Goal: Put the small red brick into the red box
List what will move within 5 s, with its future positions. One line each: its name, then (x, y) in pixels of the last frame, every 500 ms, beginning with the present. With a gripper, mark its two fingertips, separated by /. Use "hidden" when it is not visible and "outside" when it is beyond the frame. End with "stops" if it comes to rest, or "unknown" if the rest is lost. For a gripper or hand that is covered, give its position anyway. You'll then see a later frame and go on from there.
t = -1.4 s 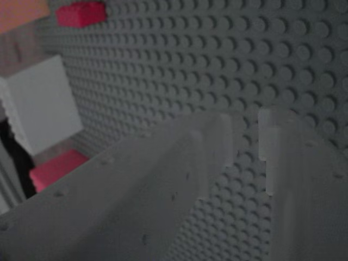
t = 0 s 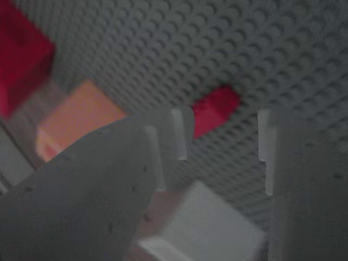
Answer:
small red brick: (209, 113) (214, 106) (219, 99) (225, 92) (222, 102) (220, 110) (225, 117) (229, 123) stops
gripper: (189, 126)/(260, 132) (170, 126)/(260, 132) (151, 125)/(260, 132) (132, 125)/(260, 132) (141, 125)/(260, 132) (154, 125)/(260, 132) (182, 127)/(261, 132) (205, 128)/(261, 132) stops

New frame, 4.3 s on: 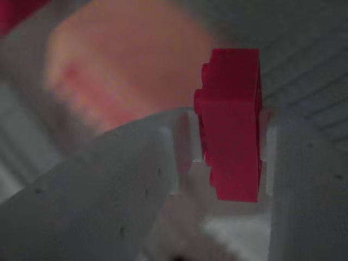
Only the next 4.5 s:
gripper: (206, 127)/(262, 132) (206, 127)/(262, 132) (197, 126)/(261, 132) (185, 125)/(261, 132) (205, 128)/(260, 132) (238, 132)/(260, 132) stops

